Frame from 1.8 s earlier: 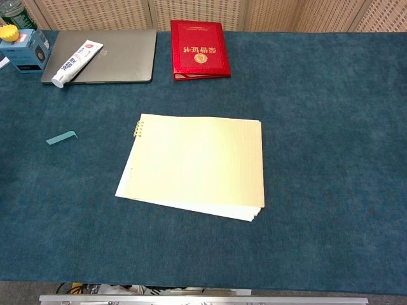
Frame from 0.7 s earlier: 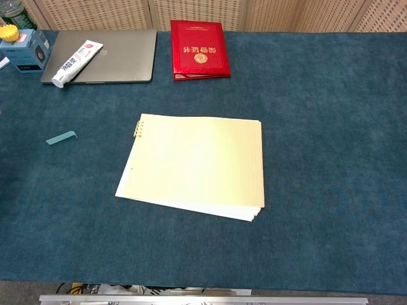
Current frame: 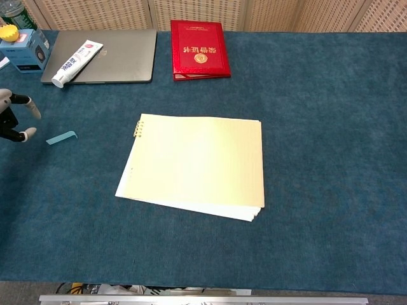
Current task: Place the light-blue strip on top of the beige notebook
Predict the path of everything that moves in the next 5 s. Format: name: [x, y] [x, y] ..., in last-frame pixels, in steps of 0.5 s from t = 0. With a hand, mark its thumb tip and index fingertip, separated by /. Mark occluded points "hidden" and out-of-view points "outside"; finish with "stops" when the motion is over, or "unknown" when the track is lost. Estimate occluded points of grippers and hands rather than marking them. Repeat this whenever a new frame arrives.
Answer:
light-blue paper strip: [62, 137] [62, 137] [62, 137] [62, 137] [62, 137] [62, 137] [62, 136] [66, 133] [88, 134] [117, 143] [139, 154]
left robot hand: [35, 130]/[39, 118] [47, 138]/[49, 125] [54, 141]/[55, 130] [59, 143]/[58, 134] [59, 141]/[58, 135] [60, 140]/[59, 136] [61, 139]/[59, 136] [63, 136]/[61, 133] [86, 137]/[85, 132] [112, 146]/[114, 140] [130, 156]/[135, 150]

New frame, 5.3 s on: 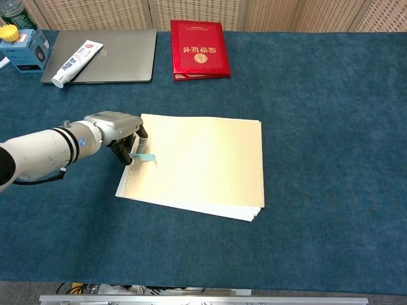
light-blue paper strip: [142, 157] [151, 149] [153, 150] stops
left robot hand: [134, 159]/[139, 154] [144, 153]/[151, 144] [139, 149]/[147, 140] [142, 164]/[153, 152] [147, 167]/[159, 152] [149, 171]/[161, 157] [151, 177]/[163, 162] [153, 174]/[164, 161] [154, 172]/[165, 159] [151, 171]/[163, 158] [148, 170]/[159, 156]

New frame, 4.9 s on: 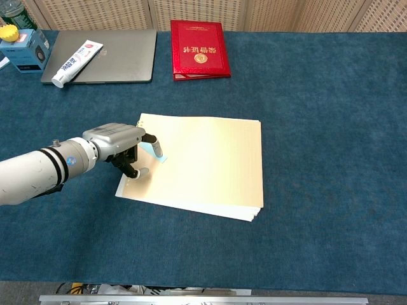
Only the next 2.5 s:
left robot hand: [148, 170]/[160, 156] [147, 171]/[159, 157] [150, 173]/[161, 160] [140, 164]/[151, 150] [111, 137]/[121, 119] outside

